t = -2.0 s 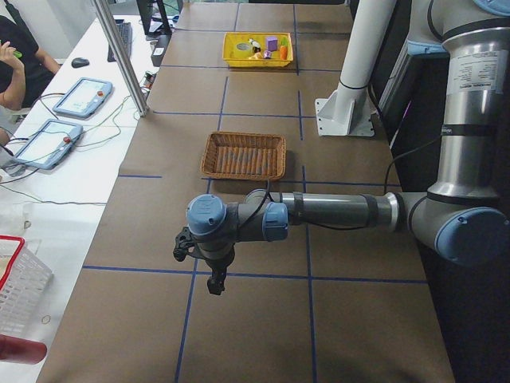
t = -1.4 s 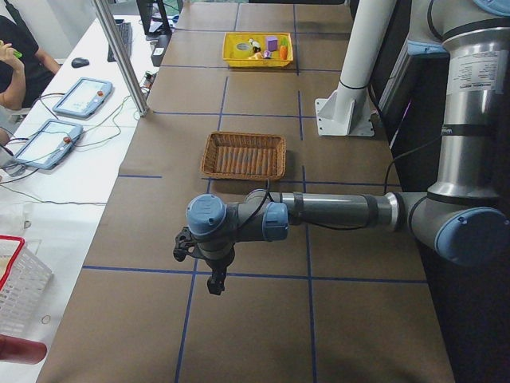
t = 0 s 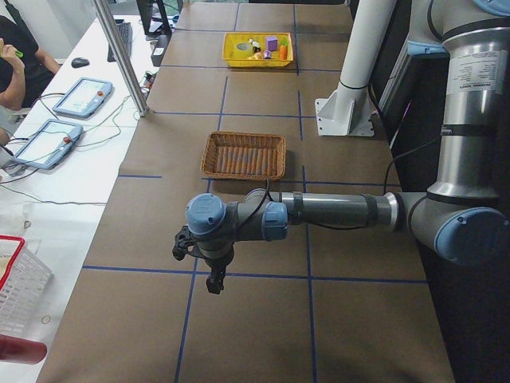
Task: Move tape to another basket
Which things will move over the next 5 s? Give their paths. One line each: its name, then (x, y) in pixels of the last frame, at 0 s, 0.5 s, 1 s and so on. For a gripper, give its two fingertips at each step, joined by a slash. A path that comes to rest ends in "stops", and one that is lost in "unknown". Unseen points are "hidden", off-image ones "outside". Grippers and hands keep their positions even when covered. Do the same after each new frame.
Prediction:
yellow tape roll: (242, 50) (242, 50) (242, 50) (242, 50) (242, 50) (242, 50) (241, 49) (239, 46) (237, 43) (234, 41) (229, 38)
robot's left gripper: (221, 287)/(230, 258) (220, 286)/(229, 257) (219, 286)/(228, 257) (218, 285)/(228, 256) (218, 285)/(228, 256) (218, 285)/(228, 256) (218, 285)/(228, 256) (218, 284)/(227, 255) (218, 284)/(227, 255) (216, 282)/(226, 254) (203, 257)/(213, 231)
robot's right gripper: outside (239, 4)/outside (236, 14)/(234, 8) (234, 28)/(232, 22) (237, 41)/(234, 34) (240, 47)/(237, 40) (241, 50)/(238, 43) (241, 50)/(239, 46) (237, 44)/(236, 43) (233, 34)/(232, 32) (229, 39)/(229, 38)

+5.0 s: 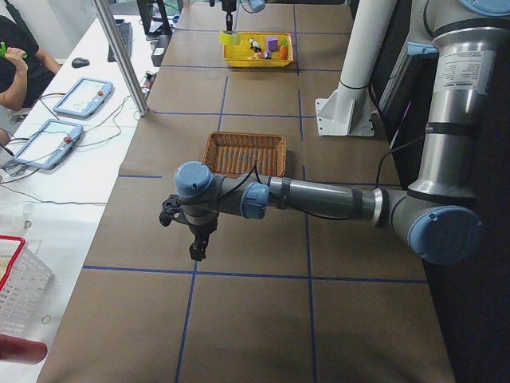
yellow tape roll: (229, 38) (235, 44) (241, 49) (250, 51) (263, 49) (271, 47) (276, 45) stops
robot's left gripper: (203, 257)/(213, 231) (198, 208)/(204, 185) (218, 148)/(217, 126) (236, 115)/(231, 93) (247, 88)/(239, 66) (259, 64)/(249, 44) (265, 56)/(256, 35) (273, 51)/(263, 31) (276, 49)/(267, 29) (277, 49)/(268, 29) (276, 45)/(269, 33)
robot's right gripper: (229, 39)/(229, 38) (232, 49)/(232, 49) (239, 58)/(240, 59) (251, 60)/(251, 61) (265, 58)/(265, 61) (275, 53)/(275, 57) (278, 55)/(278, 59) (278, 56)/(279, 60) stops

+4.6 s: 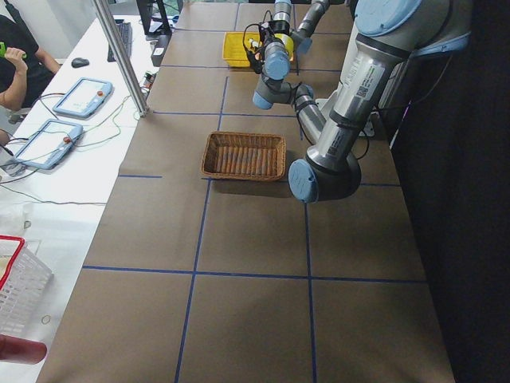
yellow tape roll: (280, 46) (280, 47) (280, 47) (272, 52) (261, 67) (250, 89) (243, 116) (241, 135) (244, 146) (245, 154) (244, 156)
robot's left gripper: (277, 49)/(268, 29) (275, 44)/(270, 35) (273, 42)/(271, 37) (263, 43)/(261, 39) (252, 62)/(249, 57) (245, 87)/(243, 82) (240, 110)/(238, 106) (238, 136)/(237, 132) (245, 147)/(244, 144) (245, 155)/(245, 147) (238, 157)/(240, 142)
robot's right gripper: (279, 58)/(279, 62) (279, 57)/(280, 64) (279, 52)/(281, 67) (278, 51)/(280, 66) (267, 48)/(269, 62) (249, 45)/(251, 52) (240, 53)/(242, 52) (234, 46)/(234, 41) (230, 21)/(227, 13) (232, 9)/(229, 2) (237, 7)/(234, 0)

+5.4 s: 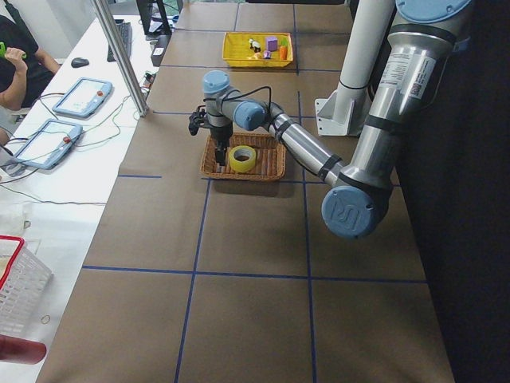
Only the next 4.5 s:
robot's left gripper: (223, 166)/(227, 148) (207, 201)/(213, 180) (208, 246)/(214, 220) (223, 280)/(229, 251) (225, 285)/(230, 255) stops

